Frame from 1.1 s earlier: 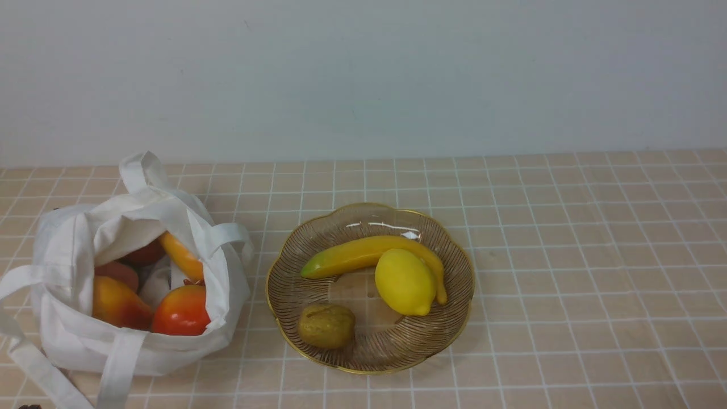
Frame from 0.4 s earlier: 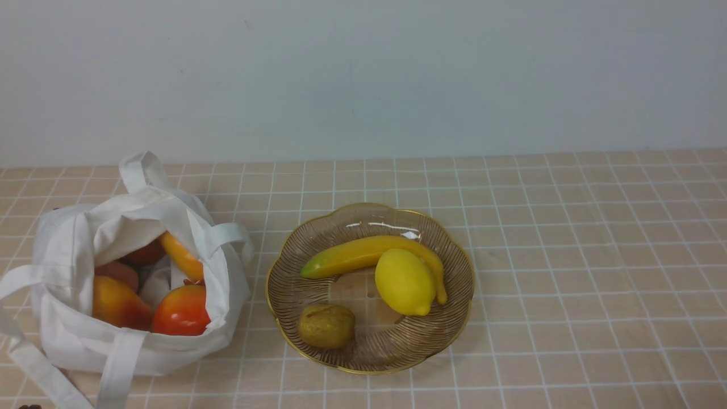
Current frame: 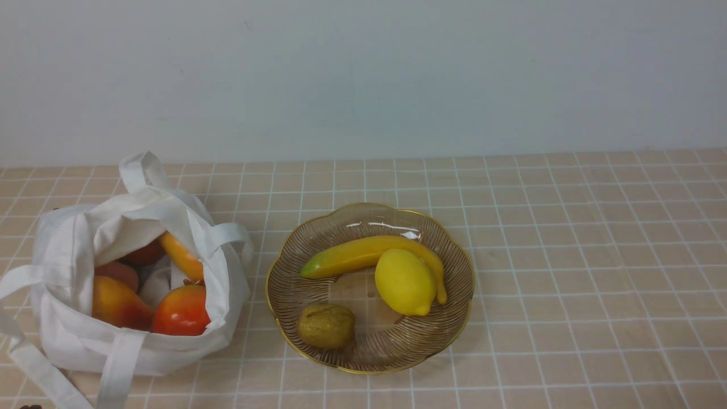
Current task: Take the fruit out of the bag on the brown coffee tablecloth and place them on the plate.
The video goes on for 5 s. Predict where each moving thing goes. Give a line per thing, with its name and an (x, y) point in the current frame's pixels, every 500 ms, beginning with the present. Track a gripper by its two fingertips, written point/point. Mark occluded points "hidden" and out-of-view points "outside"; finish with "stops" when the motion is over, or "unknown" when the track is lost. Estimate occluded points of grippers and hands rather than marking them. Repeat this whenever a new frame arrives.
red pomegranate: (183, 314) (183, 314) (183, 314) (183, 314) (183, 314) (183, 314) (182, 317) (182, 319) (196, 284) (211, 241) (247, 215)
robot's left gripper: outside (104, 402)/(104, 402) outside (150, 319)/(150, 319) (155, 289)/(157, 289) (152, 287)/(210, 303) (126, 277)/(188, 301) (157, 313)/(212, 329) (160, 313)/(212, 328) (139, 257)/(197, 272) (227, 207)/(285, 213)

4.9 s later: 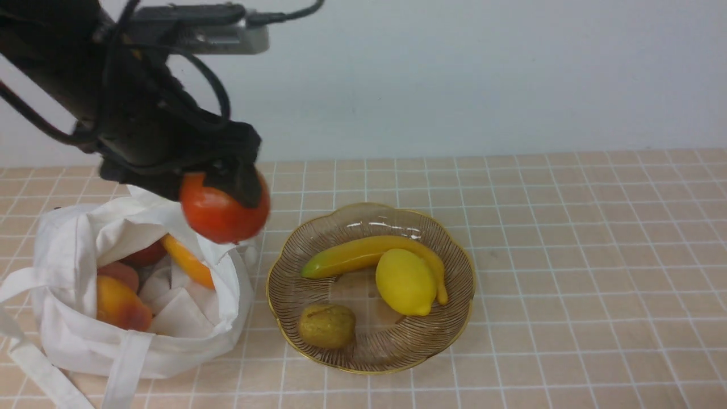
red pomegranate: (225, 203) (356, 273) (346, 270) stops
robot's left gripper: (188, 192)/(249, 197) (335, 260)/(383, 271) (334, 245)/(390, 260) (295, 89)/(297, 89) (133, 276)/(133, 276) (88, 407)/(88, 407) outside outside outside stops

